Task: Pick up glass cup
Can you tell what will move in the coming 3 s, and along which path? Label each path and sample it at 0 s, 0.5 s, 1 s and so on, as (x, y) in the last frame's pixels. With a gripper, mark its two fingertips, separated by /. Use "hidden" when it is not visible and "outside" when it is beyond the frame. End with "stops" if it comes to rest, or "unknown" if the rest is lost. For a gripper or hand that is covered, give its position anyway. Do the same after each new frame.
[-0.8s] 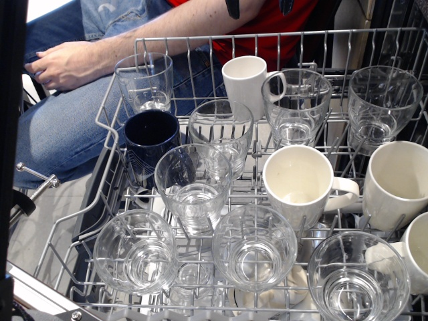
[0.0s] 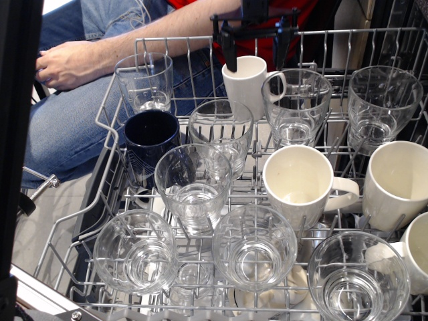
clear glass cup: (296, 109) (296, 109) (296, 109) (297, 110) (299, 110) (303, 99) (305, 87)
black robot gripper: (233, 72)/(281, 68) (241, 89)/(285, 84) (247, 101)/(289, 96) (255, 110)/(283, 105) (263, 112)/(275, 109) (267, 96)/(277, 94) (269, 82)/(279, 80)

